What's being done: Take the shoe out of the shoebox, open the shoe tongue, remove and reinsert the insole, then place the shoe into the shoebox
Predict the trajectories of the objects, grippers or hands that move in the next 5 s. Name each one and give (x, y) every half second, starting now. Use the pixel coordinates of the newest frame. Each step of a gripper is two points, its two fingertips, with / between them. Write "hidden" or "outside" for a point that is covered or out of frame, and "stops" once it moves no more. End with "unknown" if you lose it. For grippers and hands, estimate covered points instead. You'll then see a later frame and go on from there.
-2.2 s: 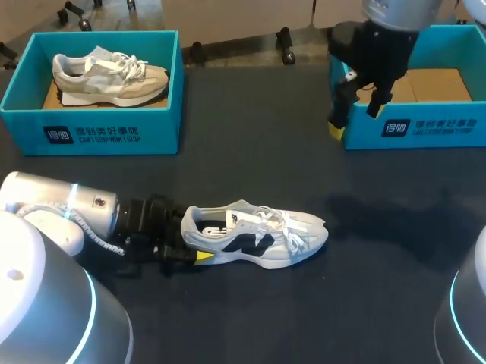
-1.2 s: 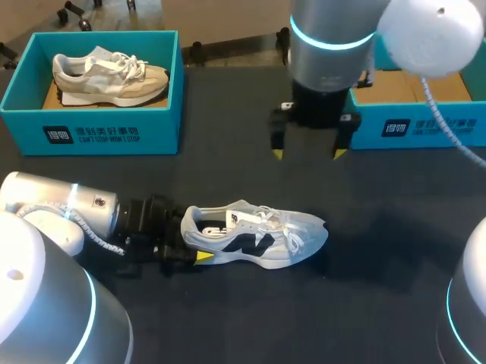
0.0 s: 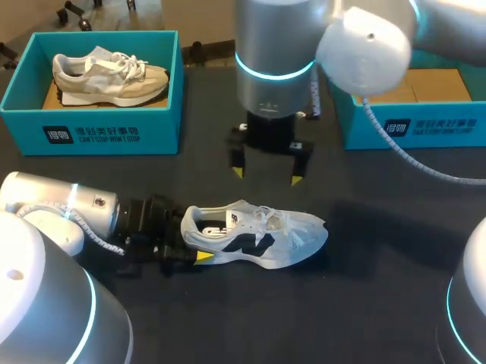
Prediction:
robot's right gripper: (245, 175)/(290, 182) (223, 194)/(267, 196) (210, 212)/(253, 209) (216, 223)/(257, 216) (223, 228)/(262, 218) (233, 235)/(270, 222) (245, 232)/(279, 219) (246, 232)/(279, 219) (251, 219)/(269, 213) (267, 216)/(268, 216) (282, 215)/(283, 214)

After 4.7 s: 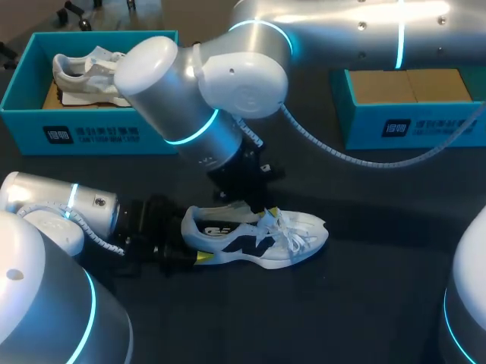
robot's right gripper: (273, 216)/(274, 216) (287, 218)/(288, 217) (285, 232)/(307, 225) (286, 230)/(324, 217) (285, 230)/(322, 215) (286, 229)/(323, 214) (274, 221)/(313, 207) (258, 200)/(299, 187) (223, 186)/(265, 175) (203, 192)/(236, 175) (213, 193)/(216, 190)

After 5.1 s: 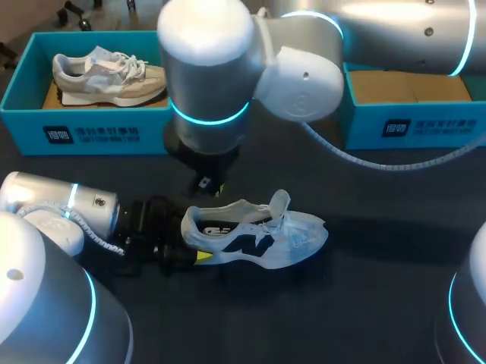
robot's right gripper: (214, 194)/(215, 193) (218, 193)/(218, 193) (226, 203)/(226, 203) (220, 205)/(220, 205) (229, 221)/(229, 221) (234, 227)/(234, 227) (238, 228)/(238, 228) (237, 232)/(239, 225) (235, 234)/(239, 219) (234, 240)/(237, 225) (235, 233)/(236, 230)

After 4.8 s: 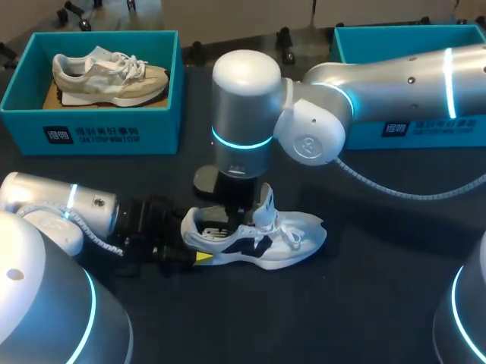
black insole: (254, 235) (253, 237) (253, 237) (254, 233) (254, 228) (249, 219) (239, 218) (233, 214) stops
robot's right gripper: (234, 237)/(236, 229) (235, 232)/(236, 230) (230, 238)/(230, 238) (234, 229)/(234, 229) (241, 213)/(241, 212) (241, 201)/(242, 201) (225, 201)/(225, 201) (214, 202)/(215, 193) (219, 214)/(220, 193) (209, 214)/(211, 201) (205, 207)/(207, 200)

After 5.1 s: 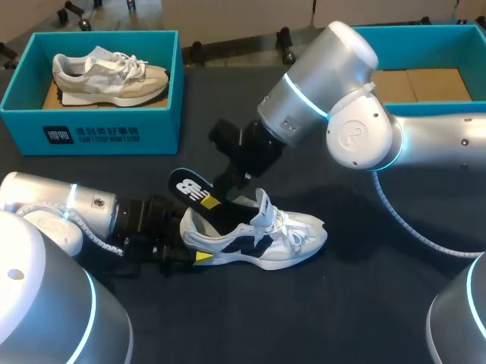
black insole: (231, 212) (226, 208) (218, 198) (208, 175) (205, 163) (202, 146) (205, 114) (211, 88) (224, 85) (237, 83) (251, 89)
robot's right gripper: (205, 206)/(206, 202) (204, 204)/(204, 203) (194, 186)/(194, 185) (187, 160)/(188, 159) (185, 146)/(185, 145) (182, 126)/(182, 125) (188, 88)/(189, 87) (198, 61)/(198, 60) (225, 56)/(225, 56) (227, 55)/(227, 55) (247, 49)/(246, 50)

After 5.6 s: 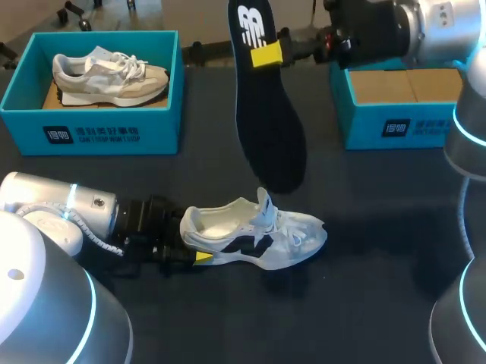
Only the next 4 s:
black insole: (268, 96) (271, 120) (278, 130) (284, 130) (285, 134) (287, 139) stops
robot's right gripper: (252, 61)/(252, 61) (255, 84)/(255, 84) (262, 94)/(262, 94) (267, 97)/(267, 97) (269, 100)/(269, 100) (271, 105)/(271, 105) stops

